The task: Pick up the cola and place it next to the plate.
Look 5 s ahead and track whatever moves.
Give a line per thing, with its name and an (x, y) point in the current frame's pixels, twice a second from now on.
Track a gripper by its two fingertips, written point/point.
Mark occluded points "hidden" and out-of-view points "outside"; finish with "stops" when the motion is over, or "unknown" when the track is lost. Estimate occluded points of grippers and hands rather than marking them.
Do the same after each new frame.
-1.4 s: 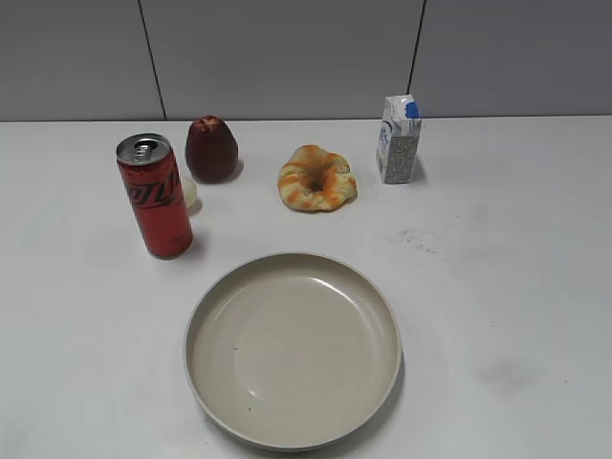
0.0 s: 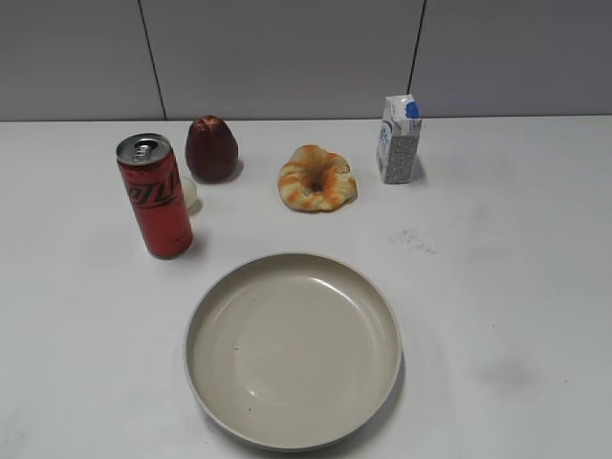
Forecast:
red cola can: (156, 195) (156, 195) (156, 195) (156, 195) (156, 195) (156, 195) (192, 130) (388, 74) (485, 222) (464, 268) (443, 270)
black robot gripper: outside outside (104, 114)/(84, 59) (105, 132)/(85, 83) (107, 162)/(86, 122) (116, 178)/(107, 140) (165, 115)/(162, 78) (377, 41)/(373, 11) (463, 188)/(482, 161) (442, 247)/(462, 224) (419, 252)/(440, 228)

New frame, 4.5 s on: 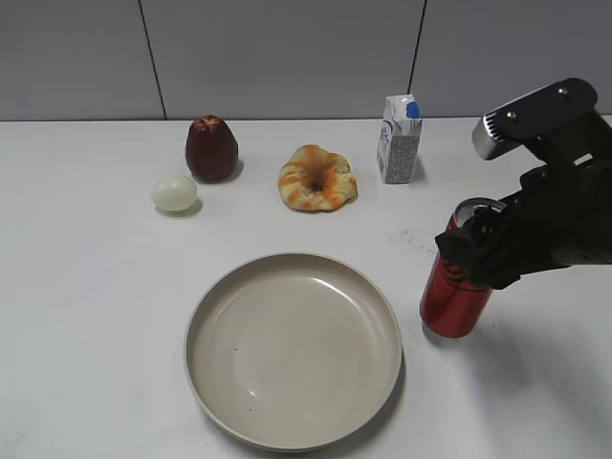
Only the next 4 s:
red cola can: (465, 268) (443, 269) (438, 281) stops
black robot gripper: (443, 247)/(463, 224) (419, 252)/(440, 227) (408, 253)/(430, 228) (443, 228)/(460, 202) (595, 233)/(592, 212) outside outside outside outside

